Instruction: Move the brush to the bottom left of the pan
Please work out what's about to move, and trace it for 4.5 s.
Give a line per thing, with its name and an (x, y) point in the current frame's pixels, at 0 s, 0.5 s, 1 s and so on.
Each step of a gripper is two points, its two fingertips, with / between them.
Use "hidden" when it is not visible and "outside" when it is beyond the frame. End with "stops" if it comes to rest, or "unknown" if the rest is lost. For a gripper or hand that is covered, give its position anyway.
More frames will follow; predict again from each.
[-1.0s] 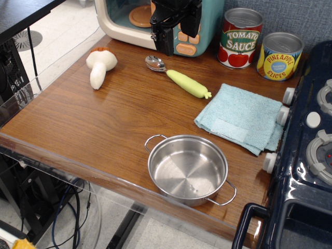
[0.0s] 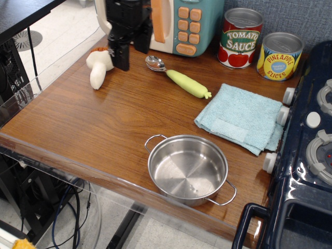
white and brown plush mushroom: (101, 64) (101, 64) (101, 64) (101, 63) (100, 55) (98, 61) (103, 95) (108, 128) (108, 132) (108, 132)
black robot gripper: (123, 70)/(143, 52) (107, 62)/(123, 44) (98, 60)/(109, 45) (99, 61)/(106, 50) (97, 52)/(104, 43) (93, 57)/(101, 45) (98, 91)/(106, 80) (103, 124)/(113, 112) (102, 132)/(115, 112) (98, 128)/(116, 104)

